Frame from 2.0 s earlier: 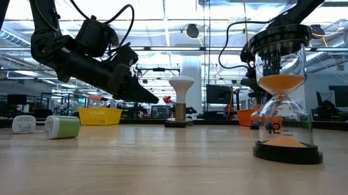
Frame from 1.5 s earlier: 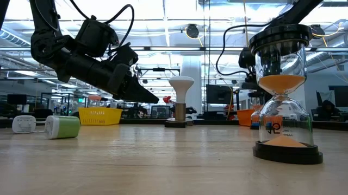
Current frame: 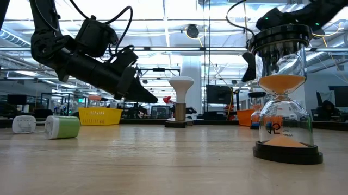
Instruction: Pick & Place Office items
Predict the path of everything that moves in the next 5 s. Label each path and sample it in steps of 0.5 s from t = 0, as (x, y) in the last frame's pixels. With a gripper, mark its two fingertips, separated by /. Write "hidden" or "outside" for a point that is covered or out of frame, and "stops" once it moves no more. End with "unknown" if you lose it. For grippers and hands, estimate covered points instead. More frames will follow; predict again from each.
small flat grey item: hidden hidden hidden hidden (87, 110) (124, 75) (161, 39) (183, 22) (185, 25) (185, 26) hidden
robot's left gripper: (157, 101)/(158, 101) (133, 92)/(135, 92) (72, 114)/(80, 115) (55, 125)/(66, 128) (62, 125)/(68, 127) (119, 65)/(120, 58) (163, 41)/(162, 34) (186, 28)/(185, 19) (187, 32)/(187, 23) (187, 32)/(187, 23) (188, 44)/(189, 30)
robot's right gripper: (242, 80)/(242, 80) (236, 70)/(237, 70) (236, 64)/(236, 64) (235, 64)/(236, 64) (233, 61)/(233, 61) (230, 58)/(230, 60) (219, 44)/(216, 53) (204, 10)/(198, 31) (181, 6)/(180, 26) (177, 14)/(178, 24) (186, 11)/(186, 19)

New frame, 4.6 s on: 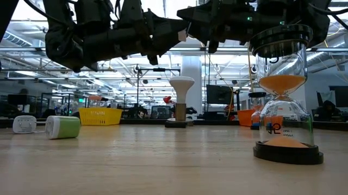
small flat grey item: (185, 27) hidden hidden hidden (345, 45) hidden hidden hidden hidden hidden hidden
robot's left gripper: (187, 32)/(187, 23) (188, 46)/(189, 32) (187, 55)/(190, 41) (188, 63)/(189, 59) (187, 70)/(187, 69) (186, 73)/(186, 73) (186, 76)/(186, 75) (185, 77)/(185, 77) stops
robot's right gripper: (177, 15)/(178, 23) (193, 15)/(193, 22) (254, 37)/(249, 42) (293, 61)/(281, 64) outside outside outside outside outside outside outside

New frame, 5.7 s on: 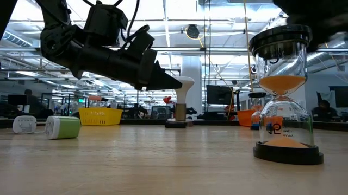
green and white plug adapter: (63, 127) (63, 127) (63, 127) (63, 127) (62, 128) (61, 128) (68, 118) (85, 98) (93, 104) (87, 122) (91, 125)
robot's left gripper: (181, 85)/(182, 85) (180, 65)/(180, 64) (120, 79)/(119, 77) (86, 84)/(85, 75) (67, 116)/(69, 117) (58, 128)/(59, 130) (57, 135)/(55, 139) (81, 101)/(77, 102) (81, 106)/(76, 105) (73, 121)/(67, 120) (77, 121)/(68, 122)
robot's right gripper: (257, 58)/(257, 58) (240, 32)/(240, 32) (241, 36)/(241, 36) (240, 45)/(240, 45) (239, 48)/(239, 48) stops

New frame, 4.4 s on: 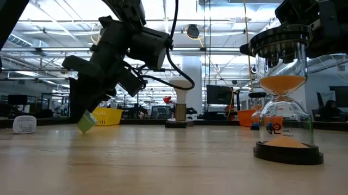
green and white plug adapter: (86, 121) (90, 124) (106, 126) (108, 126) (106, 126) (108, 126) (114, 127) (117, 127) (121, 122) (147, 99) (172, 76)
robot's left gripper: (73, 121)/(67, 120) (77, 122)/(67, 122) (95, 117)/(91, 118) (107, 90)/(106, 90) (100, 111)/(85, 119) (107, 120)/(93, 124) (103, 112)/(88, 115) (129, 110)/(106, 117) (127, 123)/(105, 131) (119, 129)/(97, 137) (175, 85)/(174, 71)

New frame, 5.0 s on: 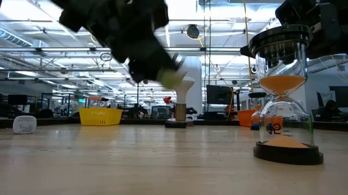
green and white plug adapter: (172, 76) (183, 57) (194, 38) (199, 36) (205, 44) (216, 75) (227, 105) (233, 124) (233, 124) (233, 124) (232, 121)
robot's left gripper: (175, 85)/(174, 71) (199, 47)/(198, 23) (199, 43)/(202, 22) (199, 44)/(202, 23) (183, 46)/(188, 26) (162, 48)/(162, 39) (159, 49)/(160, 43) (156, 62)/(158, 58) (139, 76)/(140, 76) (135, 79)/(136, 78) (135, 79)/(136, 79)
robot's right gripper: (240, 50)/(240, 50) (226, 44)/(223, 48) (198, 30)/(202, 38) (186, 34)/(189, 37) (201, 38)/(204, 41) (220, 105)/(223, 106) (222, 123)/(226, 122) (227, 110)/(234, 111) (237, 95)/(235, 94) (238, 114)/(226, 109) (240, 132)/(229, 127)

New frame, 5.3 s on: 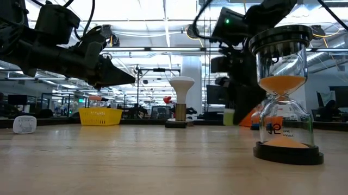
green and white plug adapter: (231, 116) (247, 83) hidden hidden hidden hidden hidden hidden hidden hidden hidden
robot's left gripper: (135, 80)/(135, 79) (135, 79)/(136, 79) (135, 79)/(136, 78) (135, 80)/(135, 79) (135, 79)/(135, 79) (135, 79)/(135, 79) (135, 79)/(135, 79) (139, 78)/(139, 78) (146, 74)/(146, 74) (155, 86)/(155, 86) (154, 86)/(155, 86)
robot's right gripper: (233, 124)/(227, 121) (234, 61)/(237, 61) (252, 99)/(257, 99) (253, 113)/(258, 113) (251, 118)/(257, 118) (249, 119)/(256, 119) (248, 107)/(257, 106) (255, 80)/(257, 80) (262, 80)/(262, 80) (260, 85)/(265, 86) (255, 101)/(263, 102)

